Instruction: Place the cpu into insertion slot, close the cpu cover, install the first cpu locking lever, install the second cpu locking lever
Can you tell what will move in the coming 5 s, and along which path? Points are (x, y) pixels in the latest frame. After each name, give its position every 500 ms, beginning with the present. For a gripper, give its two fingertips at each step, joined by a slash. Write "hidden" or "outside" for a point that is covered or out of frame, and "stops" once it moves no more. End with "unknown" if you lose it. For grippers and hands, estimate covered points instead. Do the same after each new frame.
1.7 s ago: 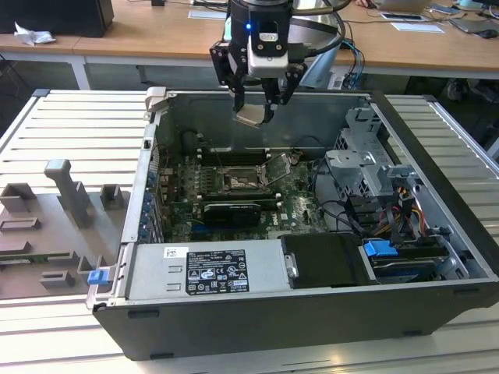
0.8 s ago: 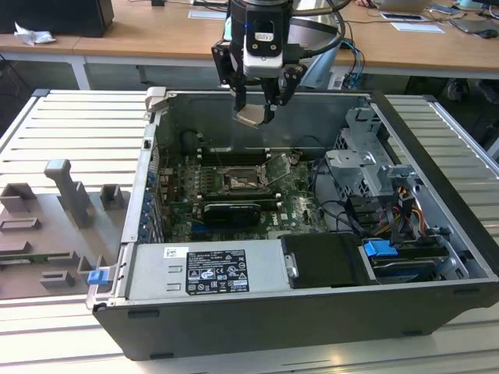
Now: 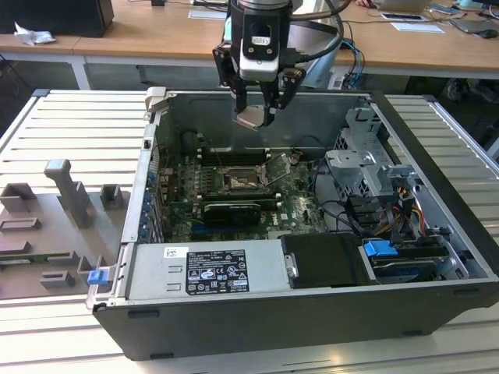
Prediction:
silver square CPU: (251, 118) (252, 119) (252, 120) (253, 120) (252, 121) (252, 124) (252, 125) (252, 127) (252, 129) stops
gripper: (267, 126)/(243, 116) (267, 128)/(244, 117) (267, 130)/(246, 117) (267, 130)/(247, 118) (266, 132)/(247, 119) (265, 134)/(246, 121) (265, 136)/(246, 122) (264, 139)/(248, 124) (264, 141)/(249, 126) (263, 143)/(250, 128) (263, 145)/(250, 129)

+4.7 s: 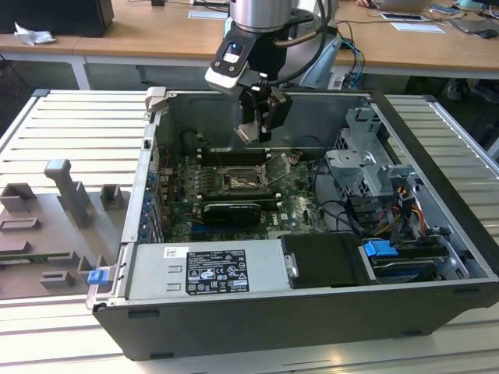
silver square CPU: (251, 132) (250, 133) (250, 135) (250, 135) (250, 136) (250, 136) (250, 137) (250, 140) (249, 143) (248, 146) (248, 149)
gripper: (263, 144)/(250, 128) (263, 145)/(251, 129) (262, 146)/(251, 130) (262, 147)/(252, 131) (261, 148)/(252, 131) (260, 148)/(252, 132) (260, 149)/(252, 132) (259, 151)/(252, 134) (257, 153)/(253, 136) (256, 158)/(253, 141) (256, 163)/(252, 146)

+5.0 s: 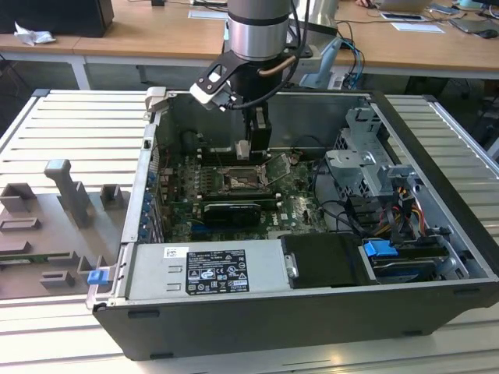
silver square CPU: (248, 149) (248, 151) (248, 154) (247, 156) (247, 157) (247, 159) (247, 160) (246, 160) (246, 161) (246, 164) (246, 167)
gripper: (256, 163)/(252, 146) (255, 165)/(252, 148) (255, 167)/(252, 150) (255, 170)/(251, 152) (254, 171)/(251, 154) (254, 172)/(251, 155) (254, 173)/(250, 156) (253, 174)/(250, 157) (253, 175)/(250, 158) (253, 178)/(250, 161) (252, 179)/(249, 162)

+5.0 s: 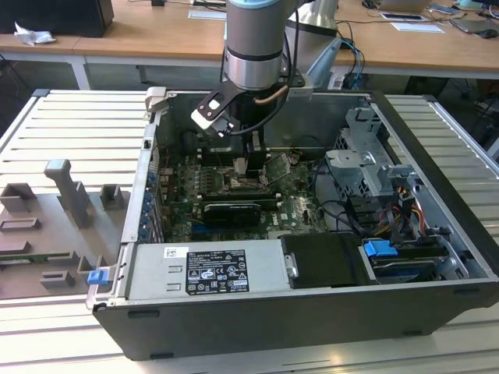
silver square CPU: (246, 167) (246, 167) (245, 169) (244, 172) (244, 174) (243, 175) stops
gripper: (252, 179)/(249, 162) (251, 180)/(249, 163) (251, 181)/(248, 165) (248, 184)/(245, 168) (247, 186)/(245, 170) (247, 188)/(245, 171) stops

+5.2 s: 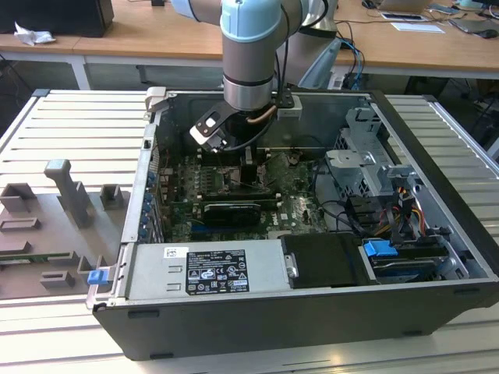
gripper: (247, 190)/(245, 171) (247, 190)/(245, 172) (247, 191)/(245, 172) (247, 192)/(245, 173) (247, 191)/(245, 172) (247, 188)/(245, 169) (247, 182)/(246, 173) (246, 176)/(246, 176) stops

